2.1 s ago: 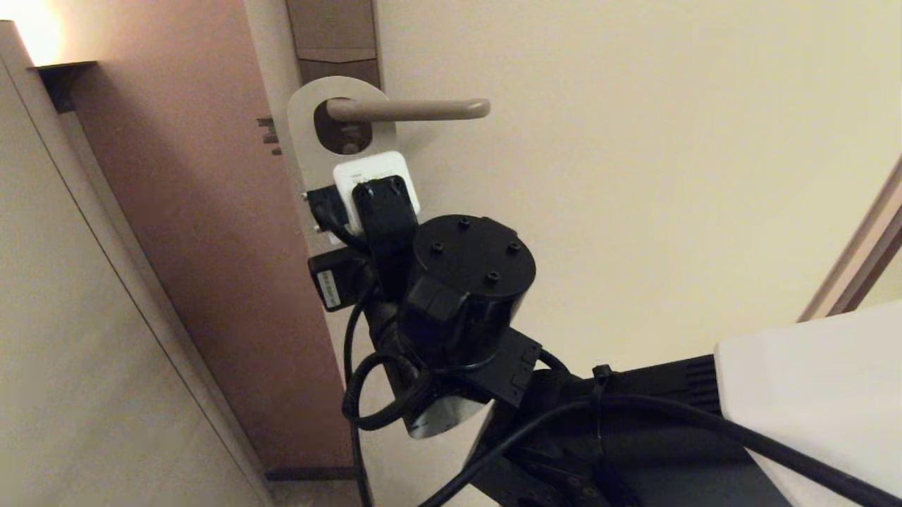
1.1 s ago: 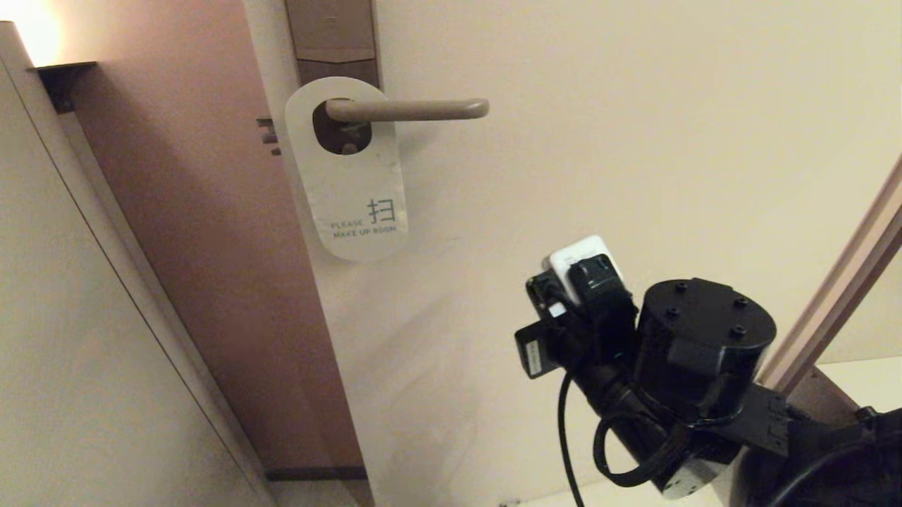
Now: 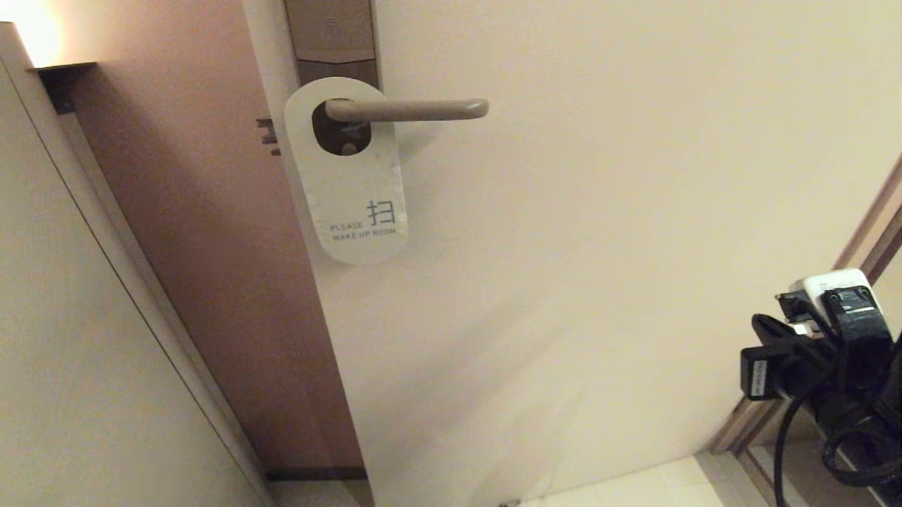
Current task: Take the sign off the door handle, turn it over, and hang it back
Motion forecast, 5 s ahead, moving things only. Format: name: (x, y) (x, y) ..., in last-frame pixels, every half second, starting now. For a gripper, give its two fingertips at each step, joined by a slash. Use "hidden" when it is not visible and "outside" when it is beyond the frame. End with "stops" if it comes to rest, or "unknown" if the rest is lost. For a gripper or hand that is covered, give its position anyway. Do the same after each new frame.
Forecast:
robot's right gripper: (753, 315)/(755, 315) (862, 369)/(864, 369) outside outside outside outside outside stops

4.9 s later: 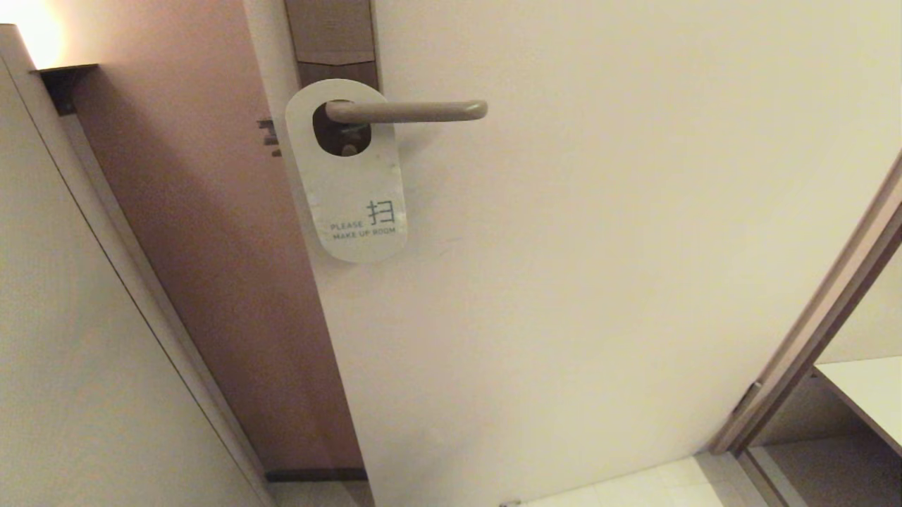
robot's left gripper: outside outside outside outside (47, 408)/(49, 410) (118, 338)/(119, 339) (169, 310)/(170, 311) (197, 245)/(198, 245) (231, 222)/(231, 222) (263, 219)/(263, 219) (270, 224)/(273, 228)

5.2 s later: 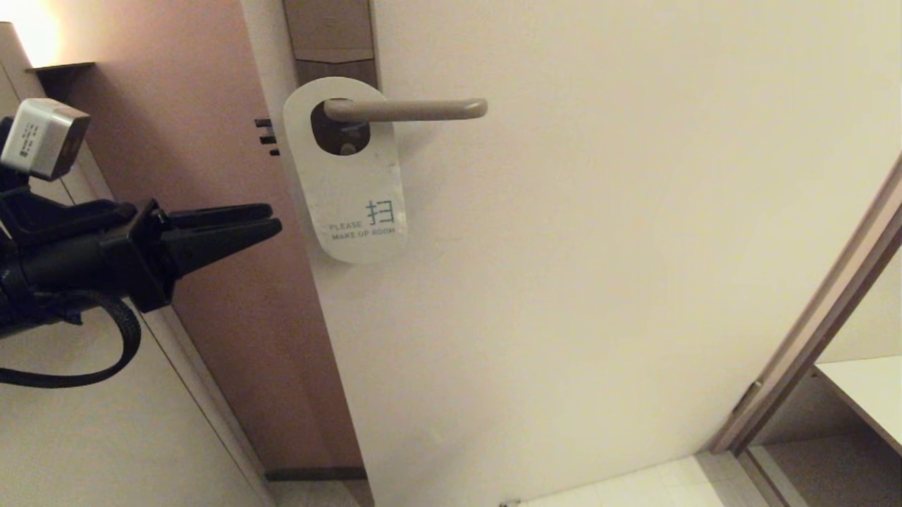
robot's left gripper: (268, 216)/(275, 228) (269, 196)/(283, 217) (276, 200)/(288, 227) (287, 205)/(296, 234) (309, 204)/(317, 232) (316, 201)/(326, 228) (322, 193)/(332, 220) (326, 186)/(334, 216) (335, 184)/(342, 218) (341, 190)/(350, 223) (345, 194)/(354, 226)

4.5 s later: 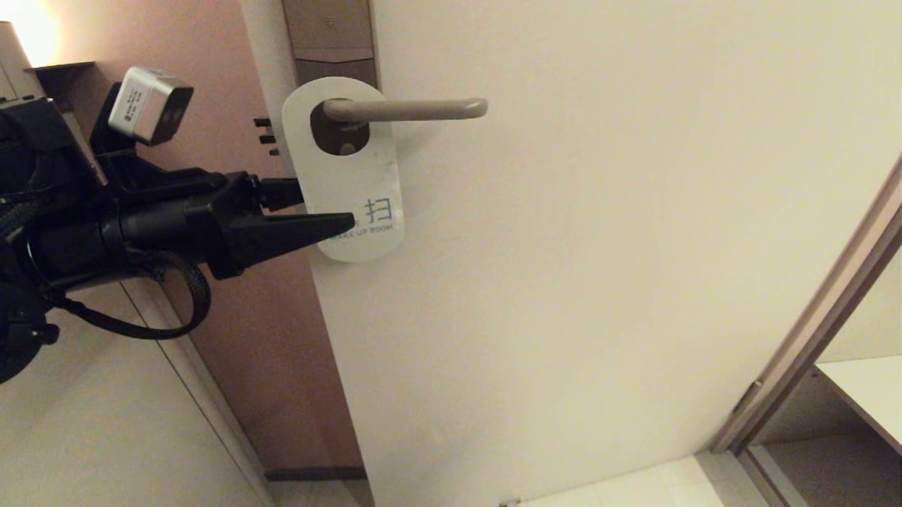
robot's left gripper: (342, 190)/(351, 223) (345, 194)/(354, 226) (351, 191)/(359, 227) (355, 184)/(364, 218) (358, 184)/(367, 218) (358, 183)/(367, 217) (357, 182)/(367, 216) (359, 184)/(366, 208) (362, 197)/(363, 198) (357, 198)/(357, 199) (348, 191)/(348, 192)

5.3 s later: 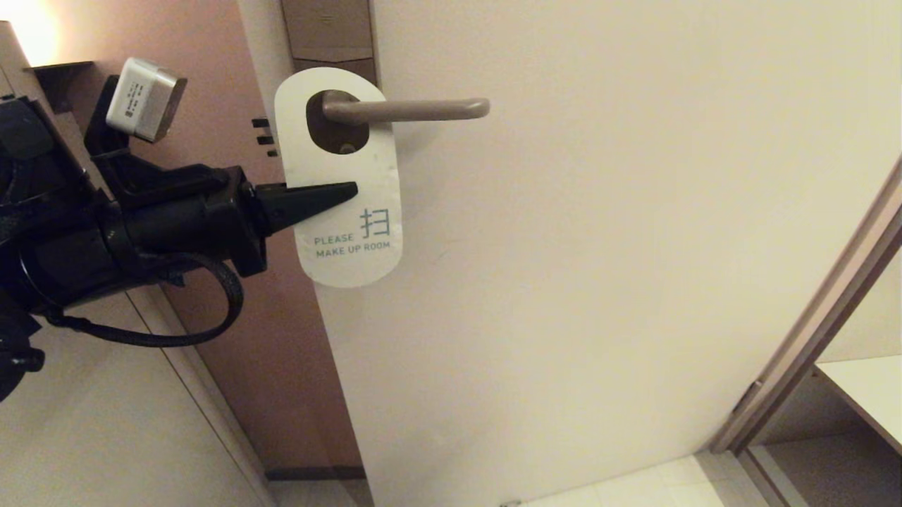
white door hanger sign: (340, 177) (349, 182) (355, 179) (358, 175) (366, 169) (385, 162) (397, 162) (403, 164) stops
robot's left gripper: (354, 192)/(354, 193) (367, 196)/(369, 197) (366, 193)/(368, 194) (369, 191)/(371, 191) (371, 184)/(373, 185) (390, 175)/(392, 175) (399, 176)/(401, 177) (411, 172)/(413, 172) (415, 178)/(417, 179) (406, 175)/(408, 175) (416, 178)/(419, 179)

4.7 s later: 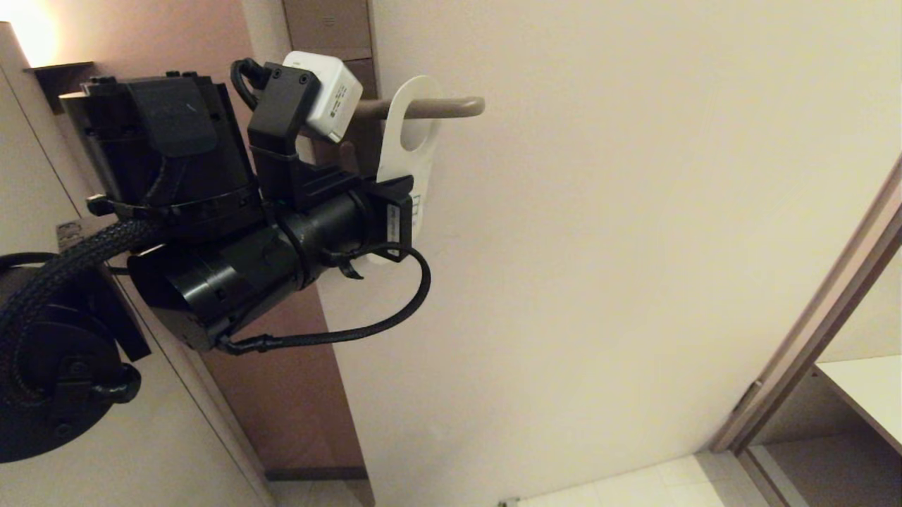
white door hanger sign: (402, 170) (412, 166) (429, 164) (444, 162) (457, 163) (470, 163) (481, 165) (490, 170) (498, 179) (513, 186) (534, 190)
robot's left gripper: (405, 180)/(408, 181) (417, 173)/(420, 173) (438, 170)/(440, 170) (446, 171)/(448, 172) (463, 170)/(466, 171) (475, 173)/(478, 174) (486, 176)/(489, 177) (500, 182)/(502, 183) (504, 185)/(507, 186) (516, 207)/(519, 208) (532, 226)/(535, 228)

